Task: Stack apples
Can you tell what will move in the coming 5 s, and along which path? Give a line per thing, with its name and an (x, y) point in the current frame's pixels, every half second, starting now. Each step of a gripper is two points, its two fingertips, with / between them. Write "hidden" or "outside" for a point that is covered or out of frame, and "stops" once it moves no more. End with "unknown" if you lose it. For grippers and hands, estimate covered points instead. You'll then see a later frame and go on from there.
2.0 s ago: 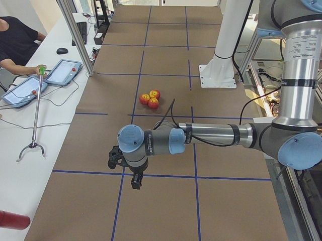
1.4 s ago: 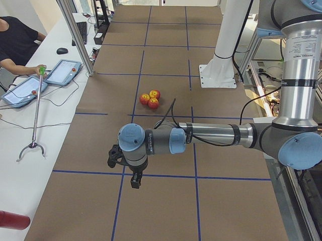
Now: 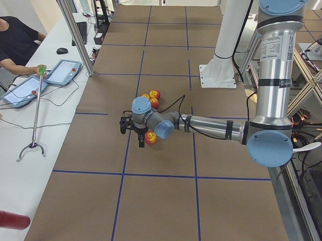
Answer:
red-yellow apple: (150, 138) (150, 138) (150, 138) (150, 138) (149, 130) (146, 107) (147, 91) (149, 92) (150, 92) stops
black robot gripper: (142, 147)/(143, 138) (146, 142)/(147, 134) (148, 143)/(149, 135) (150, 143)/(150, 135) (150, 136)/(149, 128) (148, 113)/(145, 105) (149, 96)/(146, 89) (152, 96)/(148, 90) stops

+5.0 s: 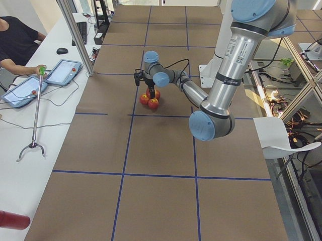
black robot gripper: (152, 98)/(149, 90) (150, 93)/(149, 86) (147, 88)/(149, 82) (137, 104)/(140, 97) (137, 134)/(140, 126) (137, 165)/(139, 155) (138, 186)/(139, 175) stops

